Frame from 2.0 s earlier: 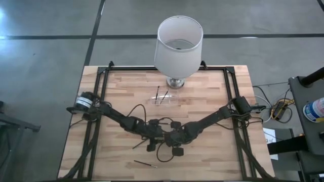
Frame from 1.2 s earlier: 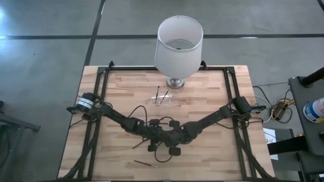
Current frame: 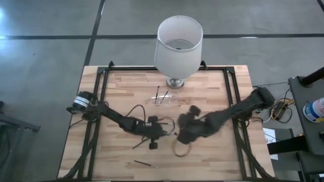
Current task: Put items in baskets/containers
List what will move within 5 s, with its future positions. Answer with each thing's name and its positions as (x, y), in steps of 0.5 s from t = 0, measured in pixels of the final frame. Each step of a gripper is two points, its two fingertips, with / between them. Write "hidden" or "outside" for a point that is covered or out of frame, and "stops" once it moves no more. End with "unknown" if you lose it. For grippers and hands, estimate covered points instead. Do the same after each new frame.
silver-handled makeup brush: (164, 133) (164, 117) (163, 100) (165, 96) stops
robot's left gripper: (164, 134)/(164, 135) (162, 116)/(162, 117) (163, 100)/(163, 102) (166, 99)/(166, 100) (167, 98)/(167, 99) stops
robot's right gripper: (178, 126)/(181, 119) (186, 110)/(191, 107) (176, 99)/(179, 95) (168, 98)/(171, 93) (169, 96)/(172, 92) (168, 98)/(170, 94) (168, 97)/(171, 94) (168, 93)/(170, 91) (163, 94)/(166, 91) (166, 92)/(168, 90) (166, 92)/(167, 91)

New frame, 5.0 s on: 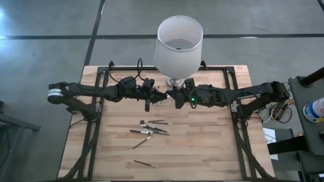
robot's left gripper: (166, 96)/(166, 97) (165, 99)/(165, 102) (153, 104)/(154, 108) (143, 105)/(144, 108) (139, 106)/(140, 109) (139, 106)/(140, 109) (139, 106)/(140, 109) (139, 106)/(140, 109) (135, 121)/(135, 124) (134, 128)/(133, 133) (132, 128)/(132, 133)
robot's right gripper: (166, 92)/(167, 91) (168, 90)/(169, 90) (180, 95)/(181, 94) (175, 93)/(176, 92) (175, 91)/(176, 91) (172, 96)/(174, 95) (171, 98)/(173, 97) (171, 101)/(176, 98) (177, 117)/(181, 111) (176, 131)/(179, 126) (167, 132)/(170, 125)

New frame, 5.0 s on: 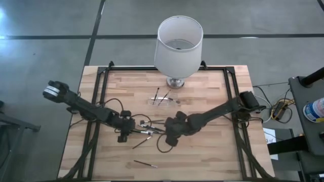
robot's left gripper: (132, 128)/(132, 133) (133, 130)/(133, 132) (134, 130)/(134, 131) (136, 128)/(136, 129) (137, 128)/(137, 129) (139, 129)/(139, 129) (140, 129)/(140, 130) stops
robot's right gripper: (168, 132)/(170, 126) (157, 131)/(158, 125) (155, 132)/(154, 126) stops

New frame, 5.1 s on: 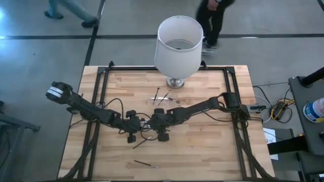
robot's left gripper: (142, 129)/(142, 129) (142, 128)/(142, 129) (139, 126)/(140, 130) (136, 117)/(137, 122) (136, 117)/(137, 121) (136, 117)/(137, 121) (136, 117)/(137, 121) (136, 116)/(138, 120) (136, 108)/(138, 112) (138, 93)/(138, 93) (147, 91)/(147, 91)
robot's right gripper: (154, 130)/(154, 126) (154, 128)/(154, 127) (159, 124)/(159, 123) (172, 103)/(172, 102) (178, 95)/(178, 94) (175, 97)/(175, 95) (171, 98)/(171, 95) (171, 103)/(171, 98) (183, 107)/(185, 105) (189, 104)/(189, 104) (186, 95)/(186, 95)

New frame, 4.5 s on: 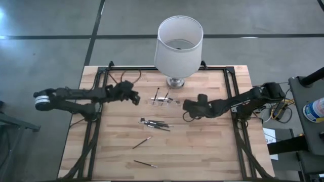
robot's left gripper: (138, 93)/(138, 93) (147, 91)/(147, 91) (153, 97)/(153, 97) (152, 99)/(152, 99) (141, 97)/(141, 97) (135, 128)/(135, 130) (131, 138)/(132, 140) (128, 145)/(129, 148) (130, 148)/(131, 150) stops
robot's right gripper: (189, 104)/(189, 104) (186, 95)/(186, 95) (178, 95)/(178, 96) (179, 103)/(179, 103) (193, 104)/(193, 104) (182, 119)/(184, 117) (170, 139)/(170, 134) (154, 141)/(152, 137) (151, 139)/(149, 136) stops

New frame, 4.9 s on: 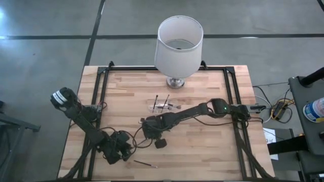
thin black makeup brush: (142, 142) (140, 141) (139, 141) (140, 140) (140, 140) (141, 138) (140, 127) (136, 113) (136, 106) stops
robot's left gripper: (131, 146)/(132, 148) (130, 144)/(132, 147) (131, 141)/(131, 146) (132, 140)/(133, 144) (133, 142)/(133, 142) (133, 141)/(133, 141) (134, 133)/(134, 133) (130, 111)/(130, 111) stops
robot's right gripper: (152, 137)/(152, 137) (152, 137)/(152, 137) (152, 137)/(152, 136) (152, 136)/(151, 136) (151, 136)/(151, 136) (150, 132)/(150, 132) (151, 112)/(151, 111) (150, 102)/(153, 97) (139, 103)/(142, 99) (134, 104)/(136, 100) (134, 101)/(135, 100)

